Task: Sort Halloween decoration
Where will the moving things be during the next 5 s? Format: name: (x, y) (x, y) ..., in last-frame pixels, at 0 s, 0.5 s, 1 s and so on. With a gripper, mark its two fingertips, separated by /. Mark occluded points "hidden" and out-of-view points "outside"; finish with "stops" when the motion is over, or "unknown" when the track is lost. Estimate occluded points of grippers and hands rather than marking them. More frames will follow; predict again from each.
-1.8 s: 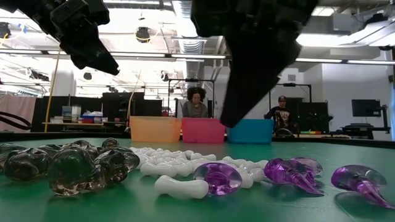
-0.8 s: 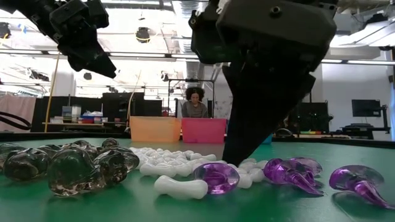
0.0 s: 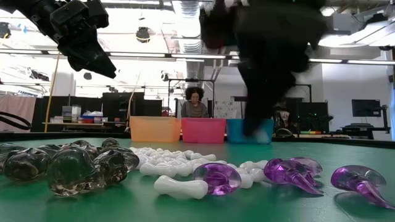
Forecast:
white plastic bone: (256, 136) (239, 75) hidden hidden hidden hidden hidden hidden hidden hidden hidden
white plastic bone: (257, 166) (257, 166) (257, 166) (257, 166) (257, 166) (256, 165) (255, 162) (287, 163) (295, 164) stops
purple translucent witch hat: (305, 169) (305, 169) (305, 169) (305, 169) (305, 169) (308, 169) (322, 172) stops
robot's right gripper: (241, 134)/(241, 134) (238, 72)/(239, 72) (246, 99)/(247, 99) (241, 102)/(246, 102) (238, 45)/(235, 56) (278, 125)/(261, 127) (276, 160)/(261, 156) (270, 178)/(264, 176) (261, 129)/(261, 129) (293, 122)/(302, 128) (305, 168)/(322, 167)

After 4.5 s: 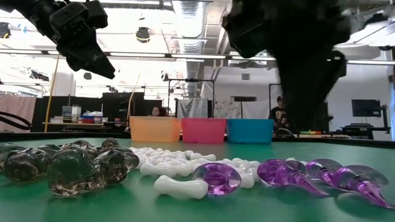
purple translucent witch hat: (361, 183) (361, 183) (361, 183) (361, 183) (361, 183) (361, 183) (361, 183) (361, 183) (361, 183) (372, 185) (374, 186)
robot's right gripper: (293, 122)/(302, 128) (305, 168)/(322, 167) (291, 167)/(291, 167) (267, 105)/(267, 105) (253, 93)/(253, 93) (248, 108)/(254, 107) (226, 86)/(232, 92) (247, 64)/(251, 79) (282, 120)/(282, 126) (296, 171)/(293, 167) (300, 172)/(299, 171)

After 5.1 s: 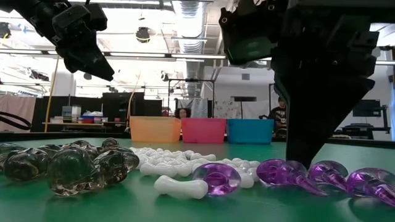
white plastic bone: (248, 166) (248, 166) (248, 166) (248, 166) (248, 166) (248, 166) (248, 166) (247, 166) (247, 167) (260, 167) (303, 164)
robot's right gripper: (297, 169)/(297, 169) (258, 91)/(258, 91) (244, 87)/(245, 87) (247, 115)/(251, 115) (226, 80)/(231, 86) (210, 71)/(214, 84) (233, 129)/(236, 133) (256, 164)/(256, 162) (240, 142)/(246, 145) (238, 172)/(244, 171) (243, 172)/(244, 170)

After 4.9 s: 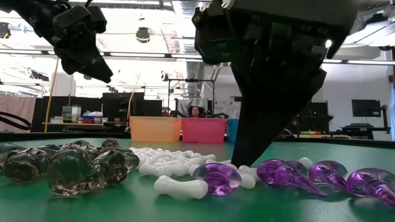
white plastic bone: (302, 164) (304, 164) (303, 164) (303, 163) (303, 163) (301, 163) (279, 126) (249, 91) hidden hidden hidden
robot's right gripper: (243, 174)/(246, 172) (268, 149)/(268, 148) (325, 108)/(312, 109) (323, 129)/(286, 127) (327, 172)/(292, 162) (304, 167)/(303, 167) (281, 125)/(280, 125) (246, 92)/(246, 92) (249, 106)/(250, 106) (225, 93)/(224, 96) (191, 94)/(197, 97)

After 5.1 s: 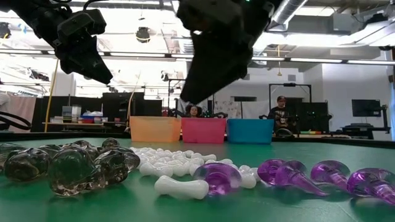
white plastic bone: (204, 158) (206, 157) (221, 156) (231, 155) (230, 155) (235, 155) (235, 155) hidden (235, 154) stops
robot's left gripper: (108, 82)/(110, 79) (107, 83)/(109, 79) (106, 83)/(108, 79) (106, 83)/(108, 80) (107, 83)/(109, 79) (106, 86)/(108, 83) (102, 95)/(105, 93) stops
robot's right gripper: (183, 100)/(191, 104) (179, 123)/(195, 126) (201, 148)/(217, 147) (254, 126)/(249, 122) (243, 132)/(227, 126) (245, 154)/(223, 146) (245, 163)/(234, 159) (231, 155)/(231, 155) (236, 103)/(235, 105) (226, 128)/(228, 128) (239, 162)/(240, 158)

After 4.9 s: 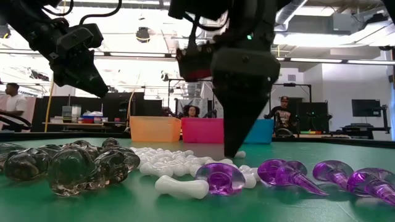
white plastic bone: (235, 154) (237, 153) (238, 122) hidden hidden hidden hidden hidden hidden hidden hidden
white plastic bone: (184, 154) (184, 154) (184, 154) (184, 154) (184, 154) (184, 154) (184, 154) (184, 154) (184, 150) (192, 135) (199, 123)
robot's right gripper: (232, 155)/(233, 151) (240, 167)/(241, 166) (235, 126)/(235, 126) (242, 100)/(242, 100) (238, 102)/(243, 102) (190, 66)/(195, 71) (181, 90)/(180, 92) (189, 152)/(182, 146) (187, 155)/(183, 153) (187, 154)/(186, 153) (211, 114)/(211, 114)

